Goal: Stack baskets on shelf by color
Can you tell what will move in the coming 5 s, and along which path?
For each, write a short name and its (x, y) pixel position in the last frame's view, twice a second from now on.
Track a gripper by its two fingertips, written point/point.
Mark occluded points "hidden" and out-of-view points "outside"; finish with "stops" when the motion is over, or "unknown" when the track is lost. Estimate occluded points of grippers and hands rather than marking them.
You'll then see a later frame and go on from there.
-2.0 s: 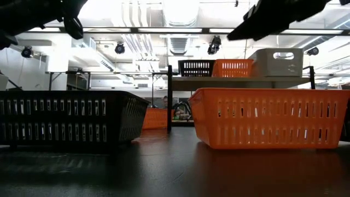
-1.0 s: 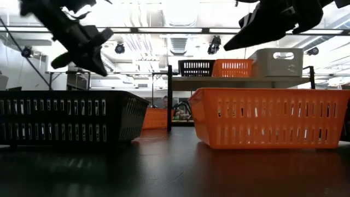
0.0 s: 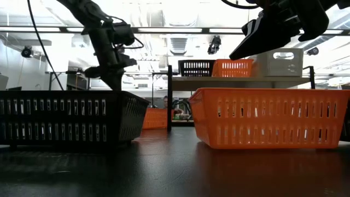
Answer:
left gripper: (117, 95)/(120, 94) (116, 99)/(126, 97) (115, 102)/(126, 100) (109, 109)/(121, 107) (103, 108)/(109, 107) (89, 108)/(93, 107) (79, 110)/(83, 110) (75, 112)/(79, 111) (118, 39)/(118, 37) (134, 0)/(131, 0) (122, 0)/(119, 0)
right gripper: (231, 60)/(229, 56) (231, 60)/(229, 56) (231, 60)/(229, 56) (231, 60)/(229, 56) (232, 60)/(230, 56) (232, 61)/(230, 57) (232, 62)/(230, 58) (233, 62)/(231, 58) (219, 46)/(217, 42) (183, 32)/(181, 25) (137, 53)/(134, 49)

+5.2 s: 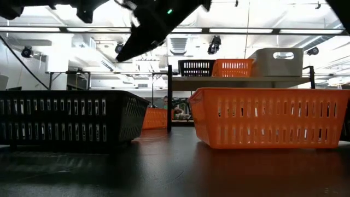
gray plastic bin with handles: hidden hidden hidden (102, 92) (122, 49) (173, 14) (228, 10) (261, 18) (273, 26) (269, 29) (269, 32)
left gripper: (118, 0)/(115, 0) (110, 0)/(107, 0) (108, 0)/(105, 0) stops
right gripper: (118, 62)/(115, 59) (90, 92)/(88, 88) (89, 90)/(87, 87) (95, 82)/(92, 78) (123, 31)/(121, 30) outside outside outside (274, 12)/(272, 9) (272, 15)/(270, 13) (273, 19)/(270, 17)

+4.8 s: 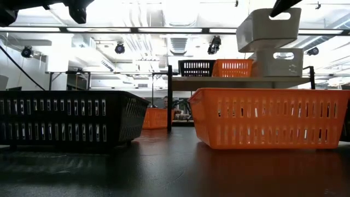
gray plastic bin with handles: (269, 30) (270, 35) (272, 37) (271, 38) (272, 41) (273, 45) (275, 49) (277, 56) (276, 57) (273, 58) (273, 58)
right gripper: (272, 17)/(270, 14) (273, 23)/(271, 21) (273, 26)/(271, 24) (274, 27)/(272, 25) (275, 29)/(272, 26) (275, 30)/(272, 26) (276, 30)/(272, 26) (276, 25)/(273, 23) (288, 34)/(286, 32) (294, 53)/(292, 50) (281, 42)/(279, 40)

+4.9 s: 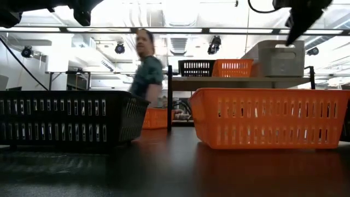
orange slotted basket: (269, 118) (269, 118) (269, 118) (269, 118) (265, 118) (245, 118) (226, 118) (211, 118) (218, 117) (219, 103) (200, 32)
left gripper: (112, 0)/(109, 0) (118, 0)/(115, 0) (121, 0)/(118, 0) stops
right gripper: (288, 46)/(285, 44) (254, 25)/(251, 22) (230, 11)/(228, 7) (219, 28)/(213, 26) (215, 55)/(204, 56) (226, 52)/(214, 55) (238, 49)/(225, 55) (248, 54)/(235, 60) (252, 87)/(244, 88) (248, 98)/(245, 96) (215, 20)/(213, 18)

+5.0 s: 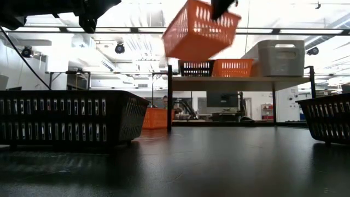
orange slotted basket: (200, 32) (212, 35) (223, 47) (225, 50) (227, 53) (229, 57) (230, 61) (231, 64) stops
left gripper: (121, 1)/(119, 0) (121, 1)/(119, 0) (121, 1)/(119, 0) (122, 1)/(119, 0) (122, 1)/(119, 0) (122, 1)/(119, 0) (122, 1)/(119, 0) (127, 7)/(126, 2) (138, 13)/(139, 3) (155, 18)/(157, 7) (165, 23)/(169, 13)
right gripper: (215, 20)/(213, 18) (218, 27)/(216, 25) (225, 40)/(223, 38) (227, 44)/(225, 42) (229, 48)/(227, 46) (231, 51)/(229, 49) (231, 50)/(229, 49) (232, 28)/(229, 26) (232, 10)/(230, 7) (235, 13)/(232, 9) (237, 16)/(235, 11)

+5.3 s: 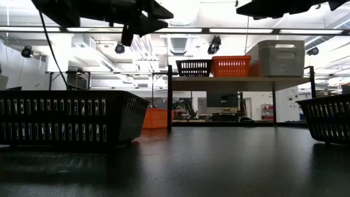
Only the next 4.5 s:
orange slotted basket: (149, 118) (149, 118) (149, 118) (149, 118) (149, 118) (144, 118) (137, 115) (136, 115) (138, 117) (141, 118)
left gripper: (168, 25)/(174, 16) (171, 32)/(178, 25) (171, 43)/(177, 34) (140, 82)/(143, 80) (135, 107)/(143, 104) (131, 113)/(136, 111) (134, 111)/(136, 110) (142, 87)/(144, 86) (154, 51)/(154, 49) (165, 15)/(164, 11)
right gripper: (237, 14)/(236, 9) (237, 16)/(236, 12) (244, 14)/(243, 10) (247, 14)/(245, 9) (247, 14)/(246, 10) (247, 14)/(246, 10) (247, 14)/(246, 10) (240, 18)/(239, 14) (230, 25)/(228, 20) (220, 32)/(218, 27)

